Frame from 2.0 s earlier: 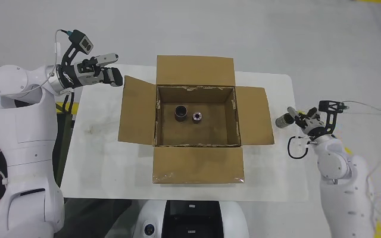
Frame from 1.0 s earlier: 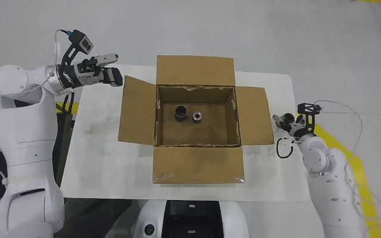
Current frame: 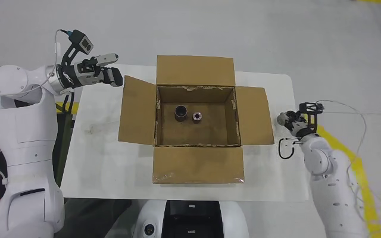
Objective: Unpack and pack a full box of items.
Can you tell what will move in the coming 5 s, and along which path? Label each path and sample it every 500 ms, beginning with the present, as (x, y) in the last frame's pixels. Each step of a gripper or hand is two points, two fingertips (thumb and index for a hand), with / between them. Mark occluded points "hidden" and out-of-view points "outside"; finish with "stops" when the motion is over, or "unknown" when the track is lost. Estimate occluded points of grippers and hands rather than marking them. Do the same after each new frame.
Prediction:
dark metal cylinder: (286, 118) (293, 112) (278, 107) (251, 108) (240, 110) (226, 109) (213, 107) (213, 111) stops
robot's right gripper: (281, 113)/(293, 114) (295, 107)/(308, 107) (279, 101)/(294, 98) (231, 110)/(245, 103) (225, 111)/(238, 103) (216, 110)/(229, 102) (203, 107)/(214, 100) (203, 109)/(214, 104) (203, 109)/(214, 105) (199, 113)/(220, 103) (189, 118)/(215, 99)

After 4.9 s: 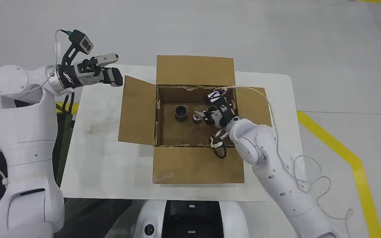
robot's right gripper: (193, 114)/(220, 98) (190, 130)/(213, 105) (198, 135)/(221, 107) (199, 138)/(224, 107) (199, 137)/(224, 107) (212, 143)/(226, 117) (261, 131)/(258, 118) (285, 118)/(277, 119) (281, 117)/(275, 122) (267, 122)/(263, 124) (269, 131)/(259, 123)

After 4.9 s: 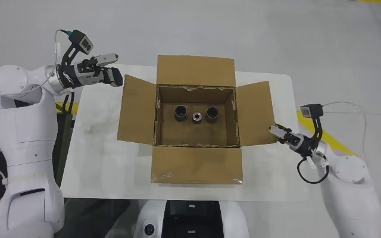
robot's left gripper: (126, 76)/(115, 56) (126, 76)/(115, 56) (126, 76)/(115, 56) (126, 76)/(115, 56) (126, 76)/(115, 56) (126, 76)/(115, 56) (126, 76)/(115, 56) (126, 76)/(115, 56) (126, 76)/(115, 56) (117, 78)/(108, 55) (136, 88)/(135, 69)
robot's right gripper: (270, 128)/(261, 123) (254, 136)/(247, 121) (228, 138)/(229, 123) (208, 133)/(217, 120) (201, 130)/(213, 120) (206, 128)/(216, 118) (242, 115)/(245, 107) (270, 109)/(265, 106) stops

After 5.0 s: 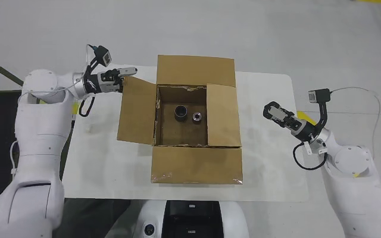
robot's left gripper: (136, 88)/(135, 69) (152, 82)/(150, 65) (167, 84)/(170, 69) (178, 89)/(192, 79) (182, 94)/(198, 83) (183, 97)/(202, 88) (177, 80)/(187, 66) (139, 64)/(130, 44) (128, 57)/(115, 36) (128, 58)/(116, 37) (138, 48)/(142, 33)

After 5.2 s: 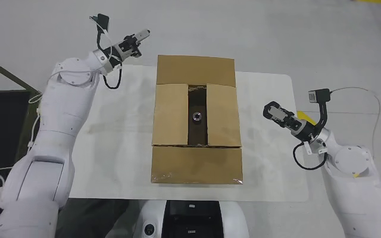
brown cardboard box: (197, 119) (197, 119) (197, 120) (198, 120) (198, 123) (197, 129) stops
robot's left gripper: (141, 46)/(148, 32) (149, 56)/(157, 43) (162, 68)/(169, 54) (166, 61)/(162, 38) (165, 64)/(151, 38) (167, 77)/(155, 51) (169, 90)/(162, 66) stops
robot's right gripper: (270, 109)/(265, 106) (270, 109)/(265, 106) (270, 109)/(265, 106) (270, 109)/(265, 106) (270, 109)/(265, 106) (270, 109)/(265, 106) (270, 109)/(265, 106) (270, 109)/(265, 106) (270, 109)/(265, 106) (267, 113)/(263, 114) (255, 136)/(255, 142)

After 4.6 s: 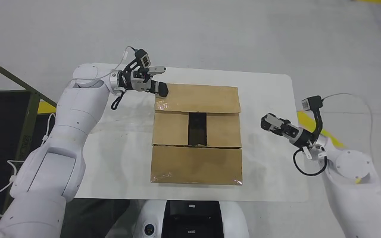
brown cardboard box: (197, 131) (197, 131) (197, 130) (197, 129) (198, 122) (198, 119) stops
robot's right gripper: (267, 117)/(262, 118) (253, 139)/(254, 145) (243, 159)/(243, 165) (238, 166)/(233, 170) (250, 163)/(237, 162) (249, 139)/(237, 140) (244, 121)/(234, 127) (243, 99)/(232, 113) (241, 86)/(234, 107) (239, 93)/(235, 113) (237, 97)/(234, 115)

